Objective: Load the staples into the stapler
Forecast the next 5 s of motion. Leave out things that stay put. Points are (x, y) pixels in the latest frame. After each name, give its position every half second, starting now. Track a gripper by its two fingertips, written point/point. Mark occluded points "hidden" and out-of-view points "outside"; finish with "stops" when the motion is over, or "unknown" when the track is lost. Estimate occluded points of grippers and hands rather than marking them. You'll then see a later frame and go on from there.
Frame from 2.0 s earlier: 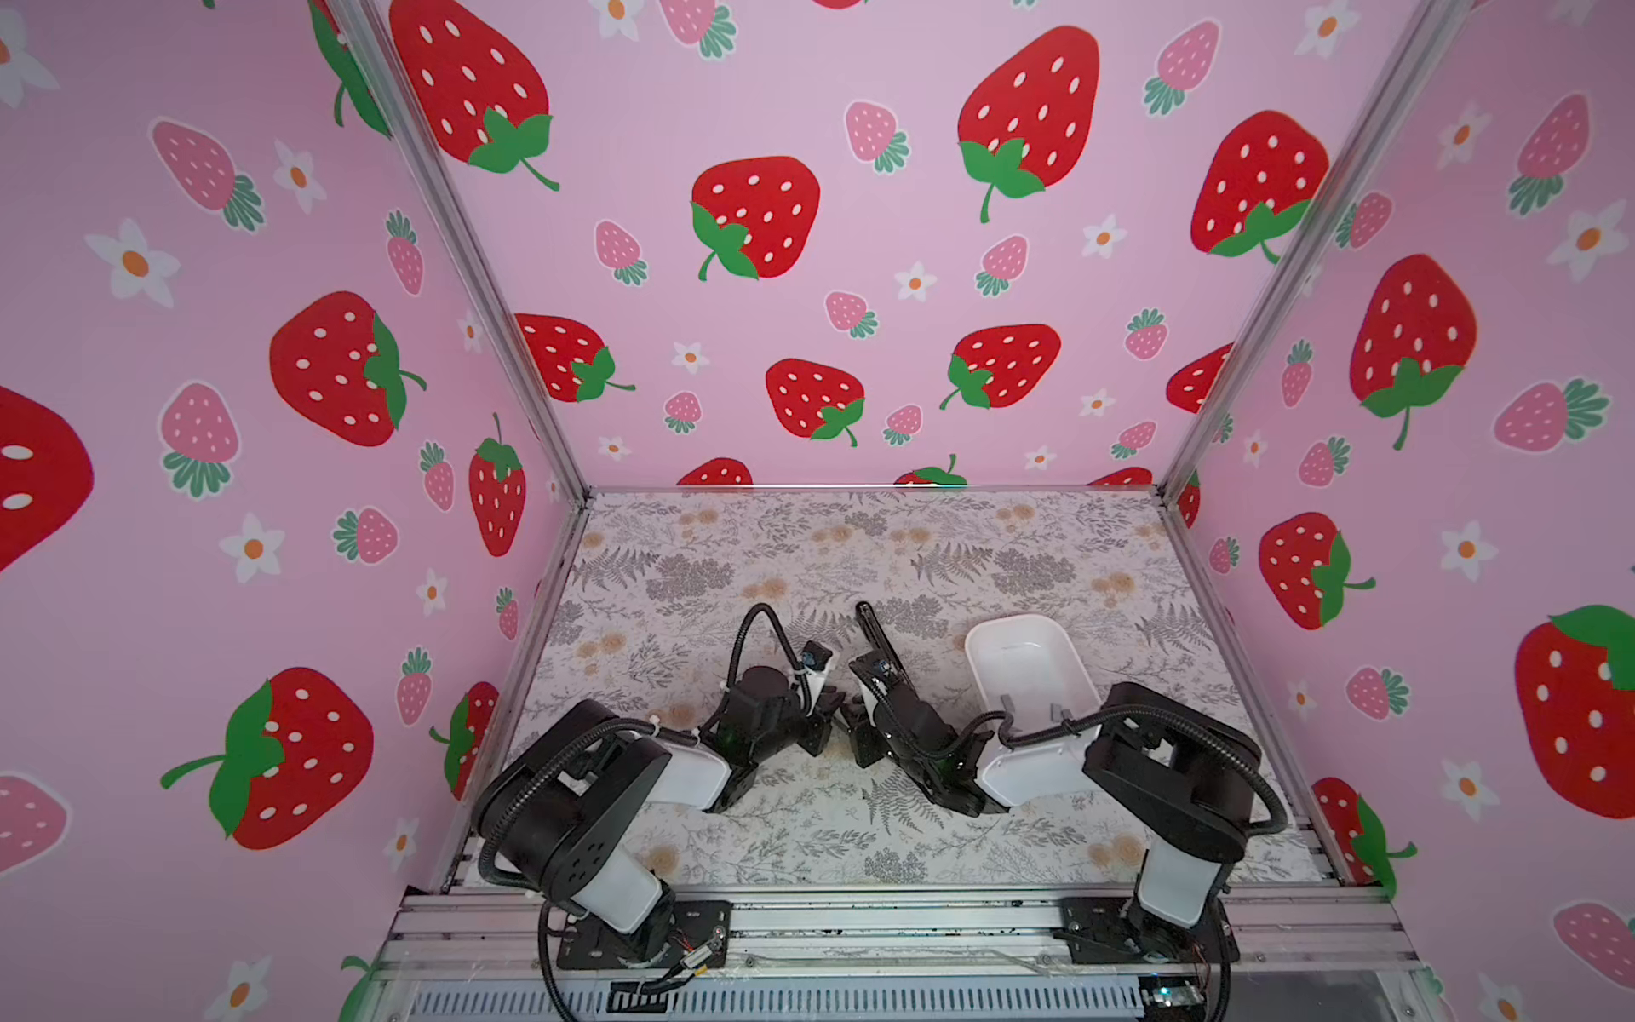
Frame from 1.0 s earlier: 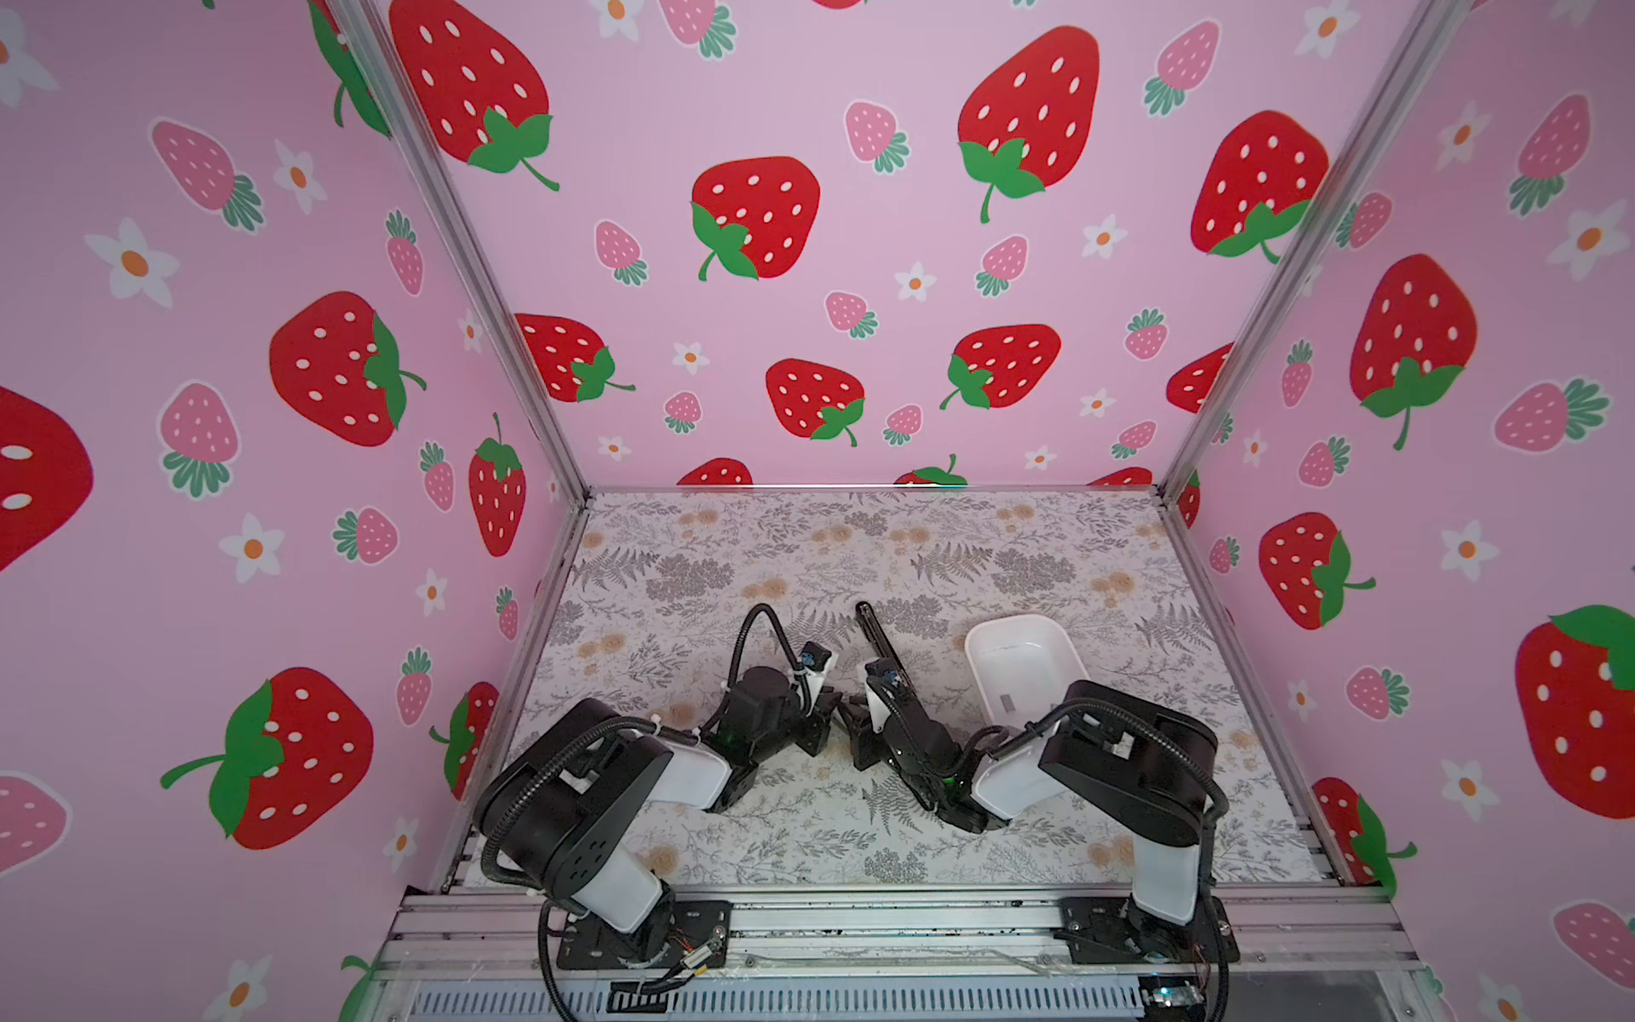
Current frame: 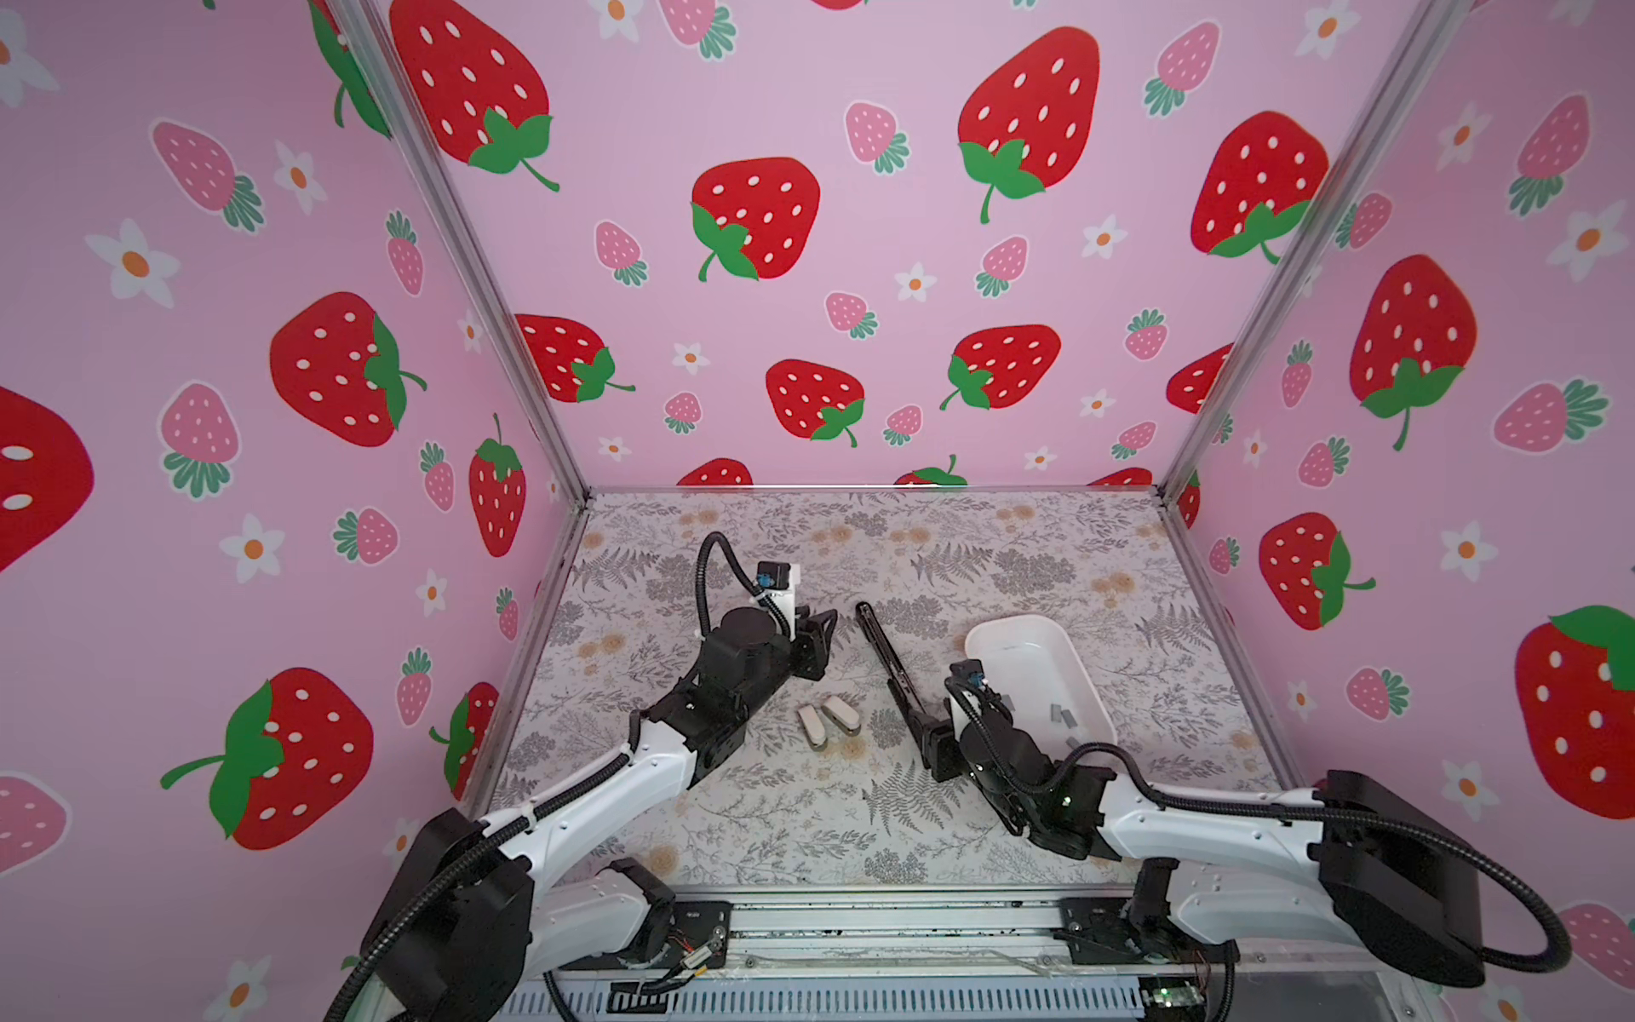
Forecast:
robot's left gripper: (813, 605)/(837, 610) (827, 595)/(853, 598) (822, 596)/(848, 597) (825, 601)/(850, 597) (837, 627)/(870, 620) (841, 631)/(874, 623) (843, 615)/(873, 607) (850, 610)/(873, 602) (853, 623)/(870, 619) (872, 621)/(889, 625) (877, 633)/(894, 643)
robot's right gripper: (910, 714)/(944, 703) (918, 741)/(951, 729) (917, 734)/(933, 729) (923, 734)/(932, 732) (913, 737)/(922, 736) (908, 737)/(916, 736) (899, 736)/(907, 734) (894, 739)/(903, 737) stops

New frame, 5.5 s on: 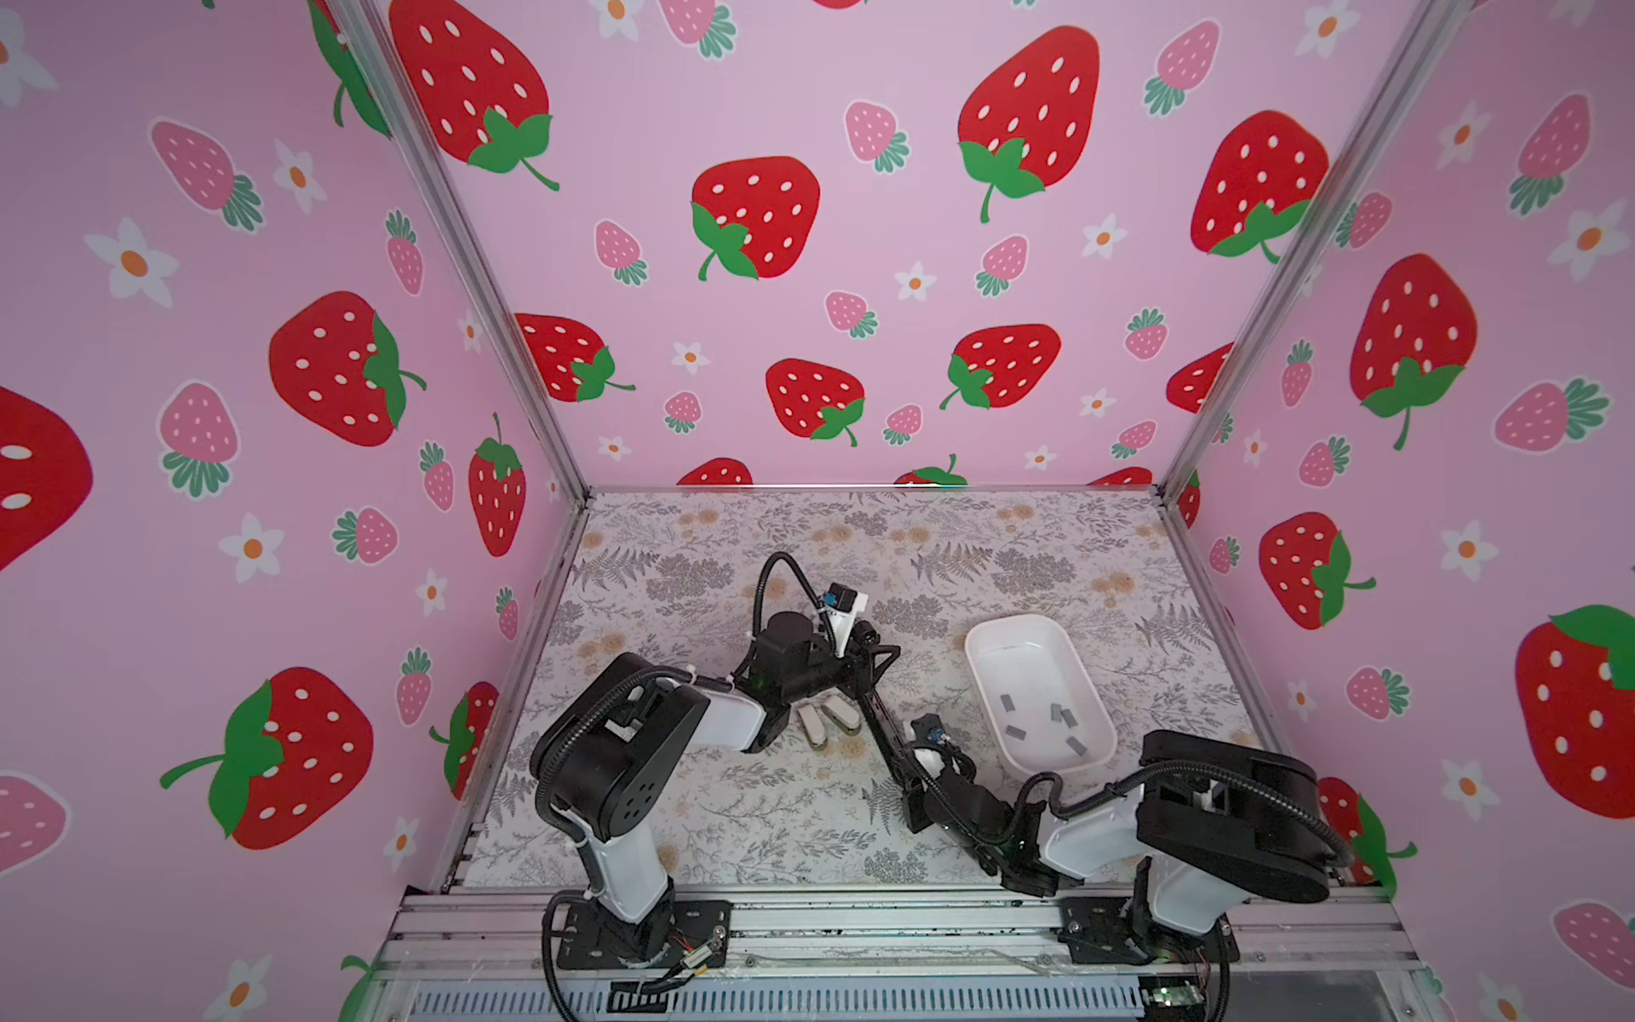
robot's left gripper: (881, 635)/(897, 648) (881, 649)/(899, 667) (888, 655)/(911, 689) (890, 669)/(911, 710) (892, 675)/(910, 719) (897, 677)/(913, 731) (887, 664)/(911, 714) (888, 664)/(909, 702) (891, 672)/(905, 697) stops

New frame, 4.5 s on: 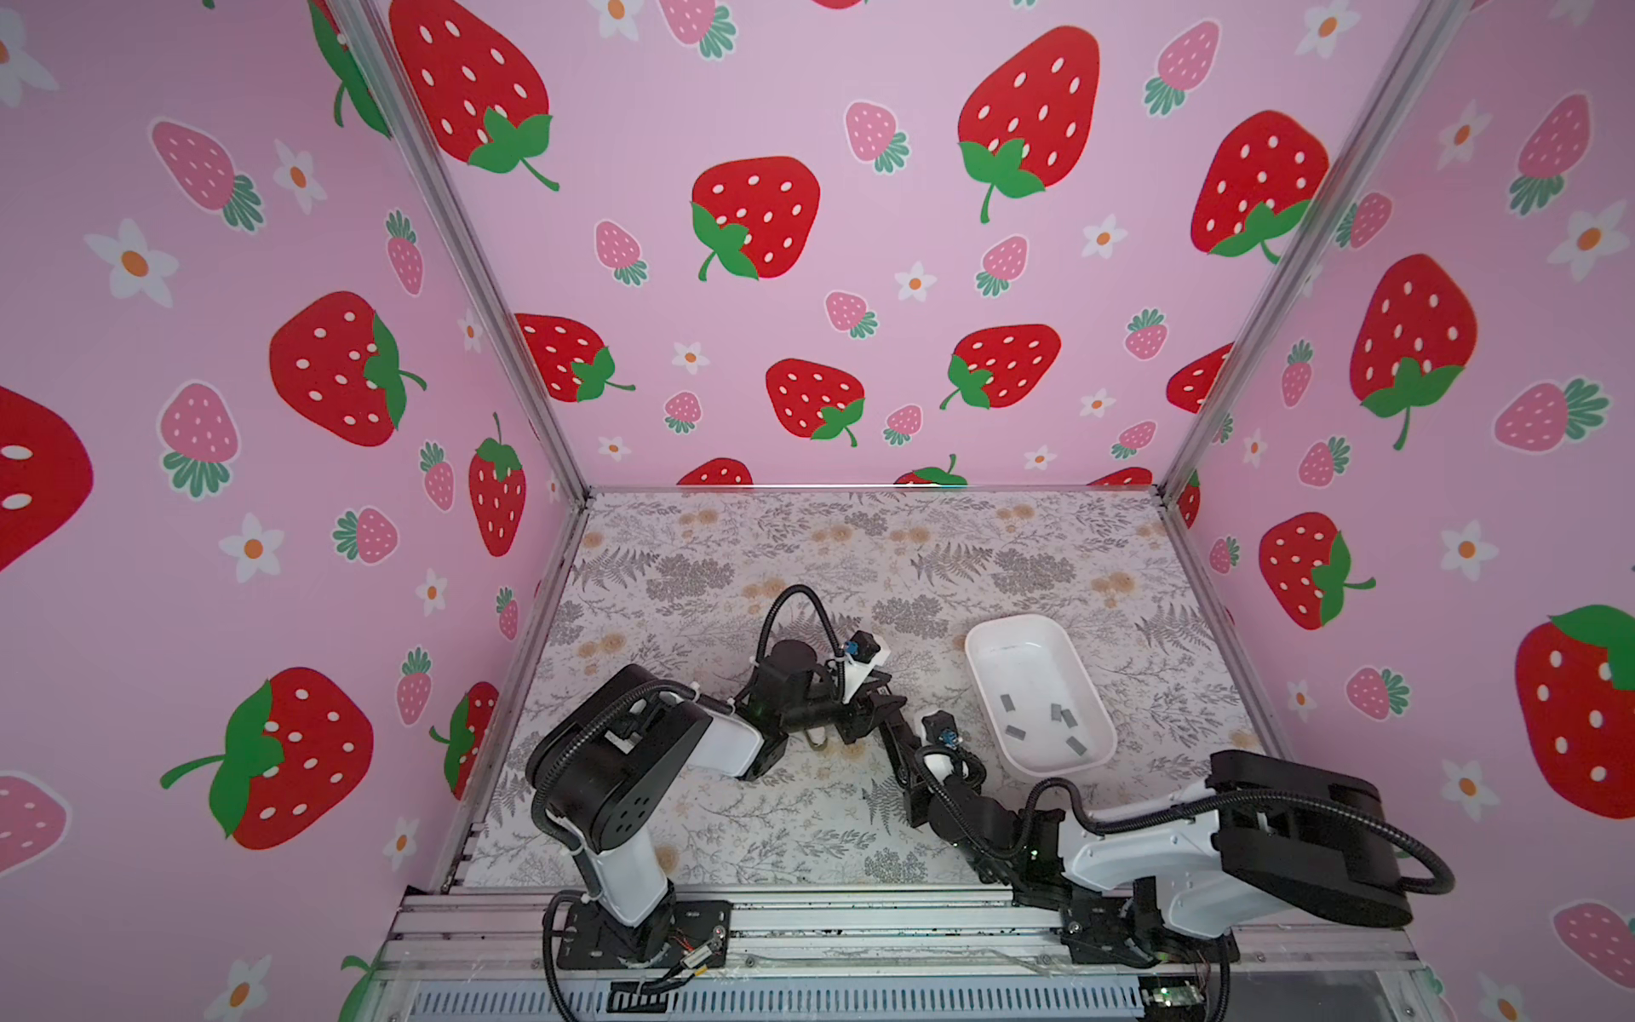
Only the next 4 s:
robot's left gripper: (892, 675)/(905, 697) (892, 677)/(903, 696) (892, 678)/(903, 696) (890, 674)/(901, 690) (854, 623)/(885, 645) (765, 602)/(824, 615) (621, 657)/(688, 639) (622, 654)/(685, 641) (641, 620)/(701, 614)
robot's right gripper: (901, 744)/(911, 739) (894, 745)/(903, 742) (897, 744)/(905, 742) (890, 741)/(900, 739) (895, 696)/(932, 687) (1029, 600)/(1082, 614) (1118, 625)/(1181, 649) (1097, 629)/(1165, 643) (1088, 623)/(1154, 632)

